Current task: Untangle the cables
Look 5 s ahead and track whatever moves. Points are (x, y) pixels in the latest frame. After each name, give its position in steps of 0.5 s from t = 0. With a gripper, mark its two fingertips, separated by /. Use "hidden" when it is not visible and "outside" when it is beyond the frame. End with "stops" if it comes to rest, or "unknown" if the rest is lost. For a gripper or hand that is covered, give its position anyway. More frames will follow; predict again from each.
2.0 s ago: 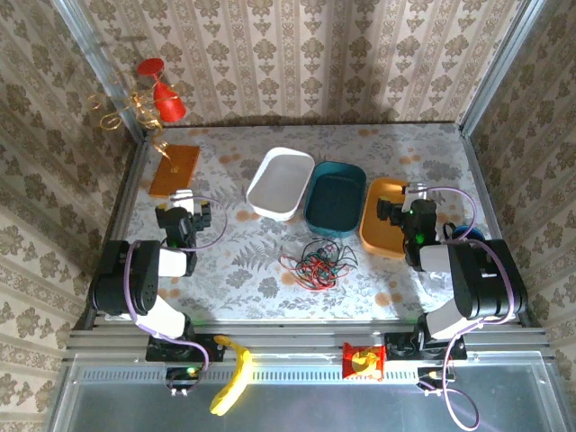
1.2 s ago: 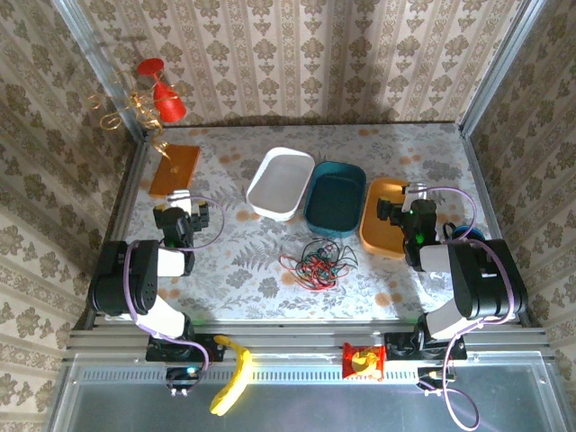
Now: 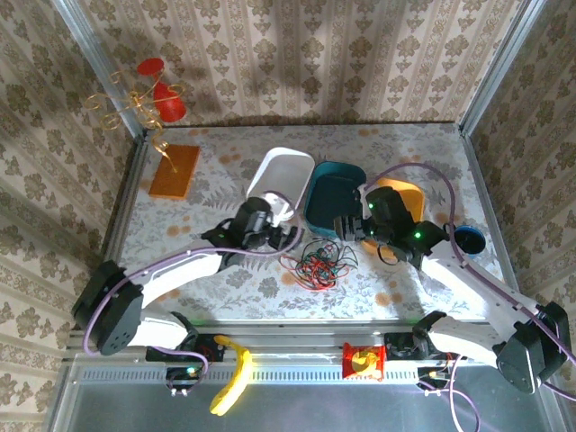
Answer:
black cable: (329, 253) (329, 253) (340, 251) (371, 228) (415, 192) (431, 180) (404, 201) (388, 216) (390, 221) stops
robot's left gripper: (274, 213)/(301, 227) (306, 235)/(326, 259) (315, 249)/(326, 261) (319, 250)/(320, 251) (309, 254)/(310, 254) (302, 254)/(302, 254) stops
robot's right gripper: (339, 219)/(364, 214) (343, 254)/(357, 253) (350, 243)/(351, 243) (381, 209)/(382, 209) (443, 167)/(444, 167) (443, 153)/(444, 153) (408, 190)/(409, 190) (401, 218)/(402, 218) (395, 208)/(406, 216) (363, 209)/(377, 212) (326, 256)/(340, 251)

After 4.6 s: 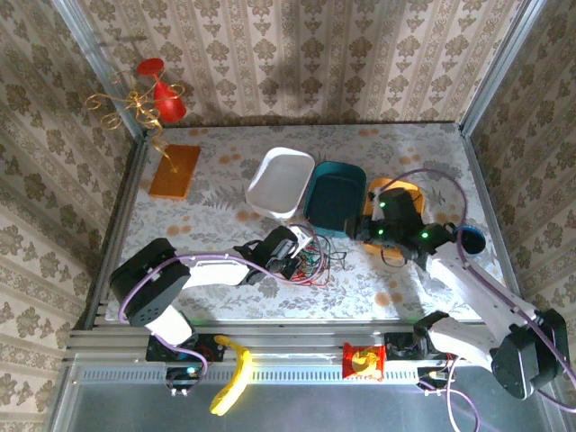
black cable: (329, 257) (329, 257) (330, 258) (336, 253) (368, 228) (428, 199) (404, 211) (390, 220) stops
robot's right gripper: (346, 224)/(360, 225) (326, 256)/(340, 251) (317, 256)/(330, 249) (338, 255)/(338, 255) (396, 205)/(397, 205) (443, 172)/(444, 172) (404, 195)/(404, 195) (390, 216)/(394, 219) (404, 197)/(419, 205) (325, 232)/(337, 230) (319, 251)/(331, 249)

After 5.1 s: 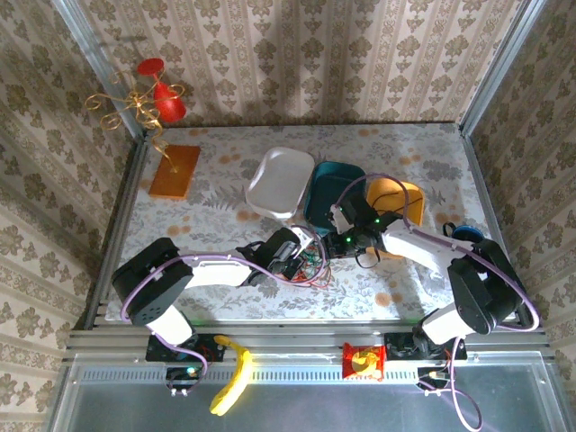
black cable: (312, 251) (312, 251) (312, 251) (315, 250) (340, 239) (380, 226) (424, 196) (453, 164) (422, 154) (417, 165) (415, 141)
robot's right gripper: (319, 252)/(331, 250) (321, 243)/(333, 242) (320, 252)/(331, 252) (325, 247)/(325, 247) (383, 198)/(384, 198) (451, 189)/(452, 189) (489, 179)/(490, 180) (482, 117)/(482, 118) (464, 109)/(464, 109) (444, 121)/(444, 121) (467, 86)/(468, 86)

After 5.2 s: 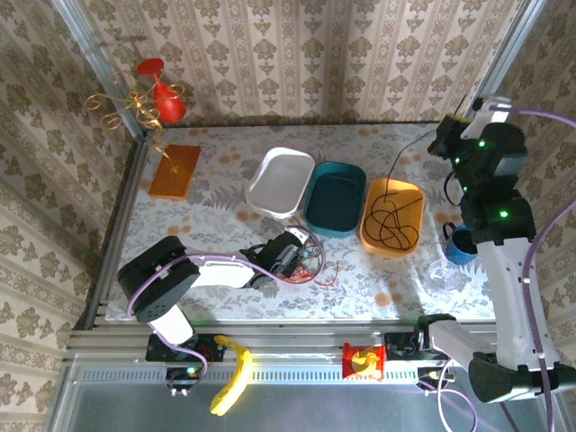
black cable: (407, 160) (386, 200) (385, 207) (393, 221) (392, 218) stops
robot's right gripper: (449, 113)/(449, 113) (424, 172)/(425, 172) (422, 179)/(422, 179) (460, 227)/(461, 228) (428, 228)/(428, 228) (389, 208)/(389, 209) (393, 219)/(393, 219) (385, 233)/(387, 233) (381, 212)/(395, 216) (380, 211)/(394, 215) (319, 239)/(328, 237)

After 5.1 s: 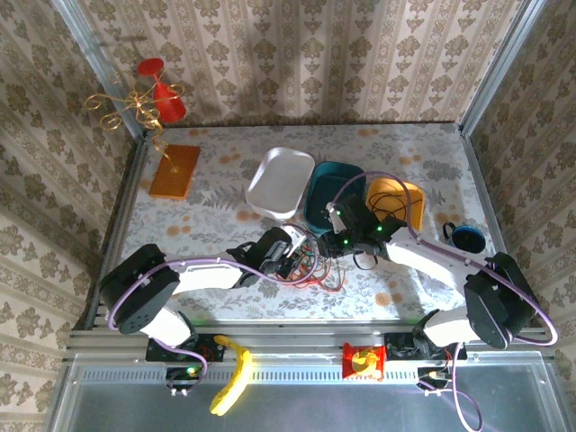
black cable: (306, 248) (307, 247) (311, 247) (318, 245) (335, 231) (376, 200) (424, 170) (432, 160) (401, 179) (396, 200) (418, 180)
robot's right gripper: (318, 245)/(326, 242) (325, 252)/(331, 250) (327, 254)/(329, 253) (327, 253)/(327, 252) (360, 216)/(360, 216) (423, 179)/(424, 179) (470, 149)/(471, 150) (463, 136)/(463, 136) (421, 168)/(422, 168) (435, 175)/(436, 176) (454, 150)/(455, 150)

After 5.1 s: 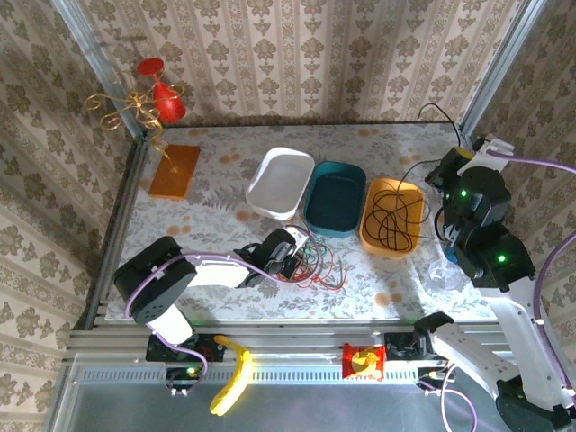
black cable: (423, 175) (400, 187) (392, 206) (390, 214) (389, 218) (388, 219) (390, 219) stops
red cable: (317, 271) (317, 271) (317, 271) (317, 271) (317, 271) (317, 271) (317, 271) (317, 271) (317, 271) (321, 266) (328, 257)
robot's left gripper: (297, 252)/(298, 252) (297, 252)/(298, 252) (297, 252)/(298, 252) (297, 252)/(298, 252) (297, 252)/(298, 253) (297, 252)/(298, 253) (297, 252)/(298, 252) (297, 252)/(298, 253) (296, 253)/(297, 253) (304, 246)/(305, 247) (305, 243)/(306, 244)
robot's right gripper: (456, 146)/(457, 147) (432, 155)/(432, 155) (420, 185)/(421, 185) (418, 205)/(418, 205) (426, 220)/(426, 221) (405, 231)/(406, 231) (396, 216)/(407, 222) (348, 221)/(359, 221) (321, 258)/(329, 256) (336, 233)/(336, 233) (373, 210)/(374, 210)

